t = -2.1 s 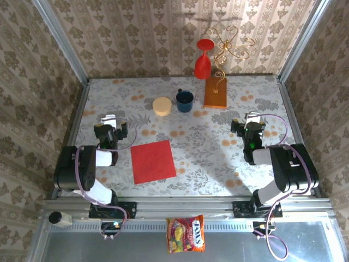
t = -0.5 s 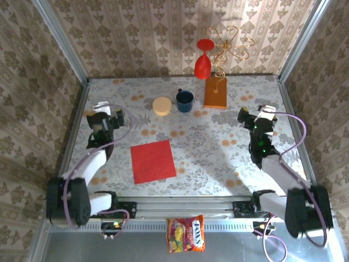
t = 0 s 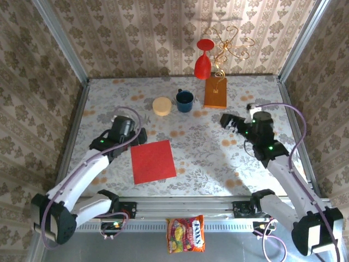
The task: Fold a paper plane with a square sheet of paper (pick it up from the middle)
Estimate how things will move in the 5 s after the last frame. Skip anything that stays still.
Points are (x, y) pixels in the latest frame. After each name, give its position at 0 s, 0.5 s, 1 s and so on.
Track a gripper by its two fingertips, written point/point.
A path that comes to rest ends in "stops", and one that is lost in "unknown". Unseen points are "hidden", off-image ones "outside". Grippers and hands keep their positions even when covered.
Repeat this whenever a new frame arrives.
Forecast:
robot's left gripper: (121, 137)/(141, 133) (135, 156)/(154, 152) (143, 159)/(162, 156) (141, 163)/(160, 160) (142, 164)/(161, 160) (144, 164)/(160, 161) (145, 159)/(164, 155) (146, 161)/(164, 158) (145, 164)/(162, 163) (149, 165)/(162, 164) (146, 164)/(161, 163)
robot's right gripper: (224, 117)/(240, 121) (196, 145)/(213, 144) (194, 145)/(211, 145) (193, 144)/(210, 144) (193, 144)/(210, 143) (194, 144)/(211, 143) (194, 144)/(211, 143) (194, 143)/(211, 142) (195, 142)/(212, 142) stops

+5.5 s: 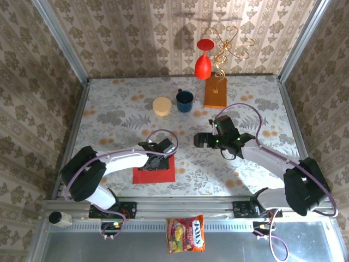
red square paper sheet: (154, 163) (154, 163) (155, 162) (165, 149) (172, 148) (177, 149) (183, 151) (198, 153) (215, 156) (215, 156) (206, 157)
robot's left gripper: (145, 164)/(163, 164) (150, 164)/(163, 163) (154, 163)/(159, 162) (162, 151)/(164, 151) (184, 137)/(186, 137) (182, 151)/(184, 150) (172, 154)/(181, 152) (170, 151)/(179, 150) (175, 150)/(184, 151) (176, 146)/(189, 146) (166, 146)/(183, 145)
robot's right gripper: (197, 141)/(214, 141) (198, 140)/(215, 140) (198, 140)/(215, 140) (200, 139)/(217, 140) (208, 134)/(225, 137) (207, 140)/(223, 143) (202, 143)/(216, 146) (198, 146)/(210, 149) (202, 146)/(210, 148) (218, 139)/(230, 144) (214, 152)/(226, 156)

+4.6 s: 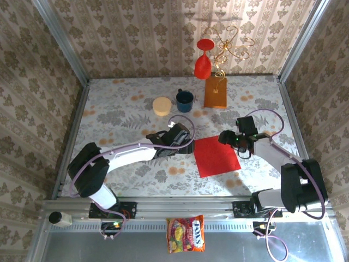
red square paper sheet: (215, 156) (204, 157) (193, 159) (190, 159) (190, 159) (187, 160) (181, 158) (180, 157) (180, 158) (179, 157) (185, 152)
robot's left gripper: (176, 144)/(191, 145) (164, 146)/(181, 145) (163, 148)/(181, 146) (181, 151)/(200, 147) (179, 157)/(198, 154) (177, 160)/(196, 158) (169, 156)/(188, 157) (171, 158)/(190, 158) (172, 161)/(189, 159) (175, 159)/(181, 158) (191, 144)/(193, 144)
robot's right gripper: (221, 140)/(233, 145) (209, 153)/(220, 158) (196, 146)/(207, 152) (218, 135)/(229, 143) (220, 137)/(231, 145) stops

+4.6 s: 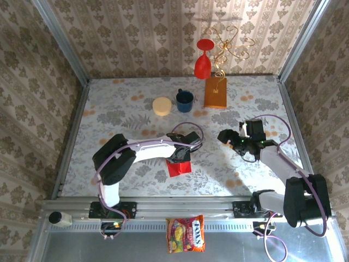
red square paper sheet: (178, 157) (187, 151) (188, 151) (185, 153) stops
robot's left gripper: (177, 158)/(180, 157) (192, 145)/(194, 145) (183, 157)/(186, 156) (179, 157)/(184, 156) (176, 158)/(181, 157) (176, 158)/(181, 157) (174, 156)/(183, 155) (166, 150)/(176, 149) (165, 152)/(175, 151) stops
robot's right gripper: (219, 138)/(230, 146) (219, 139)/(230, 147) (212, 144)/(224, 151) (198, 146)/(205, 149) (188, 145)/(190, 146) (182, 147)/(185, 148) (183, 149)/(185, 150) (183, 150)/(185, 150) (182, 148)/(186, 149) (185, 142)/(193, 145) (184, 149)/(188, 152)

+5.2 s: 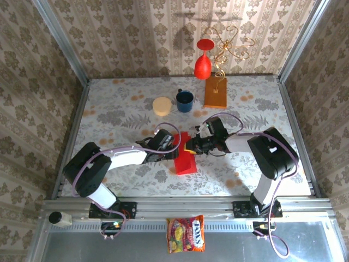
robot's right gripper: (184, 150)/(185, 151) (183, 149)/(183, 149) (186, 152)/(187, 153) (189, 150)/(192, 153) (192, 147)/(195, 148) (193, 148)/(195, 148) (192, 148)/(194, 149) (199, 141)/(200, 142) (193, 149)/(195, 149) (189, 154)/(191, 154) (189, 156)/(191, 156)

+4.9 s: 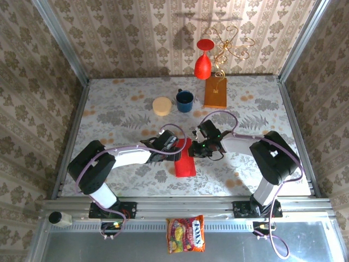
robot's left gripper: (163, 151)/(177, 153) (163, 151)/(177, 153) (171, 146)/(180, 147) (177, 149)/(180, 150) (175, 154)/(177, 155) (173, 146)/(176, 146) (177, 144)/(179, 144) (175, 145)/(177, 145) (174, 136)/(177, 136) (173, 137)/(176, 137) (181, 146)/(183, 147)

